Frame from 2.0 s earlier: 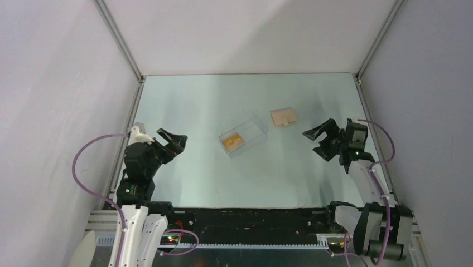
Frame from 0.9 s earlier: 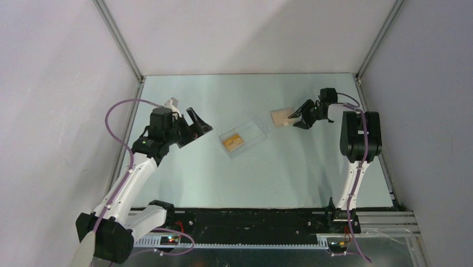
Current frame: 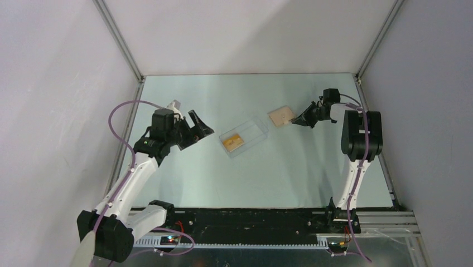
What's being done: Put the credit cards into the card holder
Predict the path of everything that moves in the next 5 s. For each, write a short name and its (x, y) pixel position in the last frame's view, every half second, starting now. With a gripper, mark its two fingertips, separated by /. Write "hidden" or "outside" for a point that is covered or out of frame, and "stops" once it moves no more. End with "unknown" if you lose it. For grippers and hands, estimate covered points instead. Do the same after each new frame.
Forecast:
tan card holder: (282, 116) (282, 116) (282, 116) (282, 116) (278, 117) (271, 117) (265, 116) (260, 116) (262, 126) (263, 135) (257, 150)
robot's left gripper: (197, 140)/(212, 131) (202, 141)/(217, 133) (202, 144)/(217, 136) (204, 146)/(219, 138) (204, 146)/(219, 139) (204, 148)/(219, 140) (204, 149)/(219, 141) (204, 149)/(219, 141) (206, 139)/(221, 134) (222, 133)/(232, 133) (246, 150)/(247, 152)
robot's right gripper: (293, 122)/(293, 122) (295, 132)/(297, 134) (293, 113)/(297, 120) (294, 108)/(297, 113) (289, 110)/(291, 113) (282, 113)/(283, 116) (273, 114)/(274, 116) (269, 117)/(269, 117) (284, 97)/(284, 97) (274, 129)/(274, 129) (266, 148)/(266, 148)

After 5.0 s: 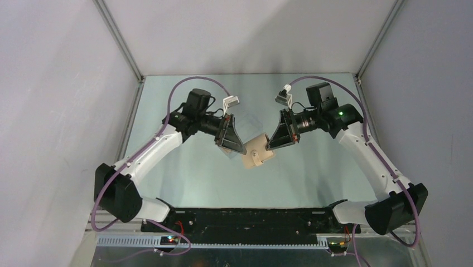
tan card holder: (257, 150) (255, 148) (239, 130) (229, 128) (228, 129) (228, 130) (229, 131) (233, 133) (235, 134) (252, 141) (276, 156)
robot's left gripper: (246, 150)/(247, 152) (246, 157)/(246, 157) (237, 141)/(237, 141) (226, 138)/(226, 138) (225, 140)/(225, 140) (225, 144)/(225, 144) (226, 140)/(226, 140) (235, 143)/(235, 143) (236, 145)/(236, 145) (227, 143)/(244, 143) (236, 148)/(254, 148)
robot's right gripper: (266, 148)/(266, 148) (265, 143)/(265, 143) (258, 130)/(272, 133) (234, 134)/(252, 136) (228, 131)/(244, 133) (228, 134)/(237, 135) (262, 154)/(269, 154) (254, 136)/(267, 138) (242, 141)/(248, 143) (254, 138)/(254, 138) (274, 149)/(274, 149)

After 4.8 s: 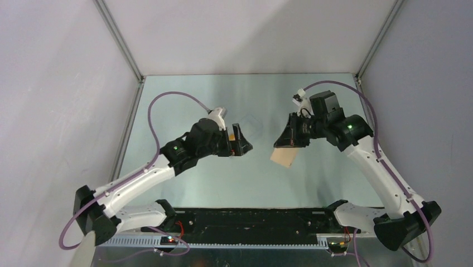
tan card holder: (285, 154) (257, 161) (251, 175) (258, 180) (265, 186) (267, 188) (264, 177) (263, 172) (267, 161) (269, 157) (270, 158)
robot's left gripper: (233, 146)/(251, 146) (240, 150)/(256, 154) (242, 154)/(250, 173) (260, 157)/(257, 180) (268, 165)/(263, 184) (265, 180)/(265, 180) (256, 167)/(256, 167) (258, 162)/(258, 162) (244, 141)/(250, 157) (243, 146)/(250, 157) (246, 149)/(253, 160)
robot's right gripper: (275, 145)/(275, 145) (269, 158)/(269, 158) (265, 168)/(265, 168) (262, 176)/(262, 176) (262, 175)/(262, 175) (264, 166)/(265, 165) (277, 159)/(283, 154) (262, 169)/(265, 165) (266, 153)/(266, 153) (269, 150)/(269, 150) (269, 150)/(269, 150)

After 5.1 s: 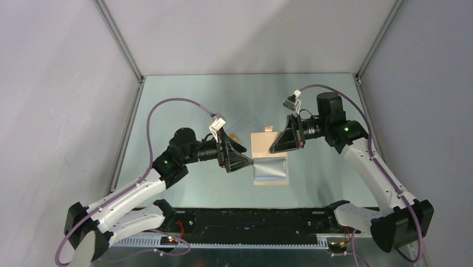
tan card holder: (270, 158) (270, 160) (268, 159) (266, 158) (265, 156) (264, 155) (265, 155) (272, 154) (282, 164) stops
robot's left gripper: (247, 150)/(254, 161) (248, 149)/(254, 160) (251, 147)/(256, 157) (252, 143)/(256, 153) (257, 147)/(260, 152) (257, 148)/(257, 148) (259, 148)/(259, 148) (247, 145)/(254, 151) (235, 139)/(246, 145) stops
robot's right gripper: (270, 151)/(270, 151) (270, 153)/(270, 153) (268, 154)/(268, 154) (267, 152)/(267, 152) (264, 149)/(264, 150) (270, 142)/(273, 145) (265, 153)/(266, 153) (273, 149)/(273, 149) (283, 160)/(283, 160) (286, 153)/(286, 153) (288, 150)/(296, 164)

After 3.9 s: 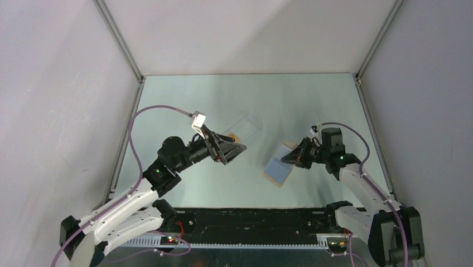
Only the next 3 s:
robot's left gripper: (235, 139)/(245, 145) (236, 141)/(247, 146) (236, 141)/(247, 146) (239, 144)/(250, 148) (264, 163)/(268, 163) (270, 166)/(270, 166) (270, 168)/(270, 168)
robot's right gripper: (282, 159)/(282, 159) (286, 154)/(286, 154) (286, 150)/(294, 162) (295, 154)/(307, 167) (293, 151)/(303, 157) (277, 165)/(277, 165) (269, 164)/(269, 164)

